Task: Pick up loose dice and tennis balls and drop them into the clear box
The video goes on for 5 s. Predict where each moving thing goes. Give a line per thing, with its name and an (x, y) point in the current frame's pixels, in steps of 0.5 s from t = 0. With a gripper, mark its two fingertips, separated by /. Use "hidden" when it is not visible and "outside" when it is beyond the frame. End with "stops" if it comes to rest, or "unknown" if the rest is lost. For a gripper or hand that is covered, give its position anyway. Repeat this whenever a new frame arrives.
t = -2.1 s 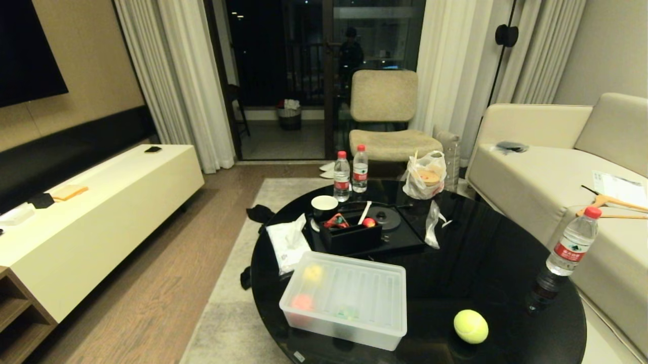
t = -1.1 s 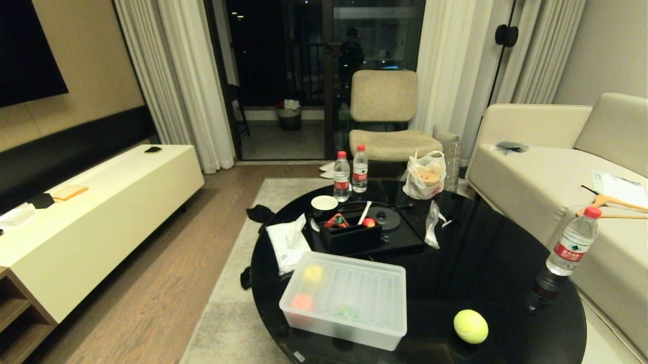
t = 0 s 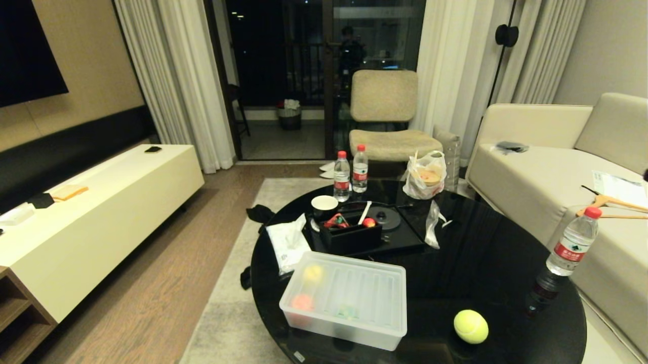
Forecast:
black robot gripper: outside outside outside (385, 260)/(404, 271) (389, 279)/(415, 287) (386, 283)/(414, 291) (386, 289)/(415, 294) (390, 292)/(415, 296) (392, 294)/(415, 298) (394, 297)/(415, 299) (402, 298)/(416, 299)

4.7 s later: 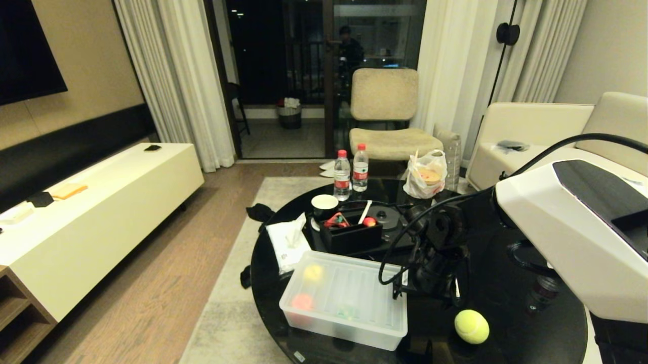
translucent plastic lid: (345, 292) (353, 293) (358, 293) (358, 288) (359, 278) (358, 265) (352, 248) (400, 225) (471, 232) (521, 249) (560, 267)
clear plastic box: (345, 301) (353, 303) (358, 303) stops
yellow die: (314, 275) (321, 278) (325, 279) stops
red die: (302, 307) (311, 311) (317, 313) stops
green die: (347, 317) (356, 319) (362, 320) stops
black robot gripper: (395, 297)/(415, 299) (406, 298)/(417, 299) (412, 297)/(418, 298) (412, 288)/(418, 290) (411, 270)/(417, 273) (409, 250)/(415, 253) (410, 236)/(416, 240) (466, 218)/(471, 223) (547, 230)/(552, 236) (600, 252)/(606, 258) (637, 275)/(643, 281)

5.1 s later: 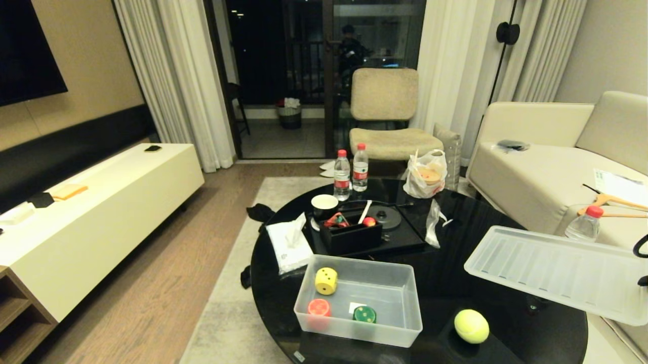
translucent plastic lid: (565, 272) (555, 277) (546, 286) (536, 293) (521, 300) (514, 304) stops
black robot gripper: (638, 281)/(644, 287) (628, 286)/(633, 292) (615, 294)/(620, 299) (599, 305)/(604, 309) (578, 316)/(584, 320) (569, 323)/(576, 326) (570, 308)/(584, 317) (570, 293)/(593, 309) (569, 279)/(597, 296) (547, 264)/(573, 274) (501, 254)/(529, 266)

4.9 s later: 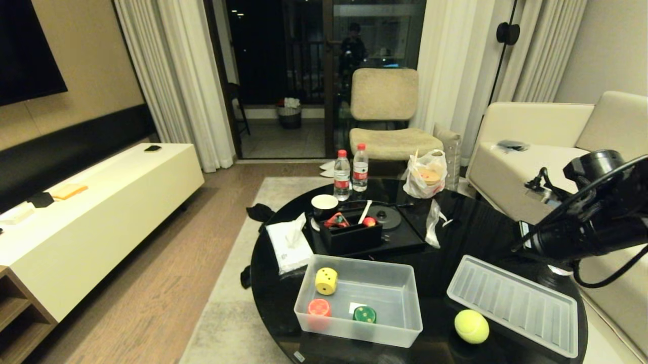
black robot gripper: (510, 250)/(536, 262) (476, 266)/(511, 276) (457, 282)/(498, 291) (454, 295)/(499, 303) (451, 301)/(498, 308) (449, 306)/(495, 313) (449, 313)/(493, 319) (449, 318)/(492, 324) (449, 324)/(490, 328) (450, 322)/(489, 327) (453, 318)/(488, 323)

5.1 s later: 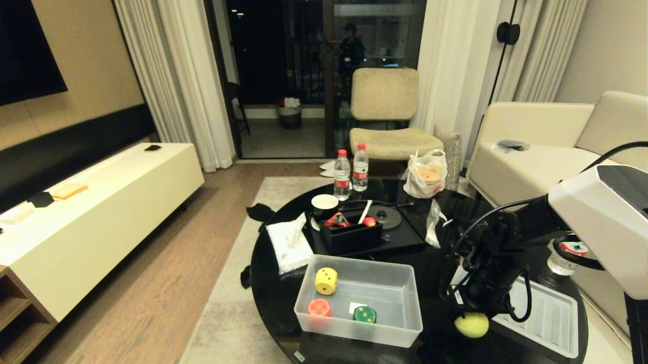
yellow tennis ball: (471, 322) (478, 307) (486, 293) (486, 267) (456, 241) (422, 239) (406, 258) (391, 277) (392, 290) (391, 302) (389, 307)
black robot gripper: (454, 316)/(488, 322) (459, 303)/(495, 307) (464, 290)/(502, 292) (463, 264)/(501, 266) (436, 238)/(472, 240) (403, 237)/(438, 238) (388, 257)/(422, 257) (375, 277)/(407, 276) (375, 290)/(408, 289) (375, 302)/(407, 300) (373, 307)/(406, 305)

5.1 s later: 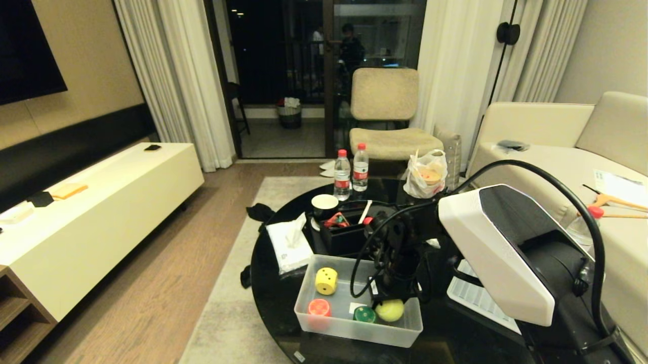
black robot gripper: (373, 307)/(406, 305) (371, 307)/(410, 305) (369, 297)/(411, 296) (371, 270)/(411, 270) (375, 249)/(416, 251) (404, 224)/(447, 229) (427, 227)/(469, 233) (449, 230)/(490, 237) (472, 234)/(512, 242) (498, 241)/(535, 250) (523, 247)/(557, 258)

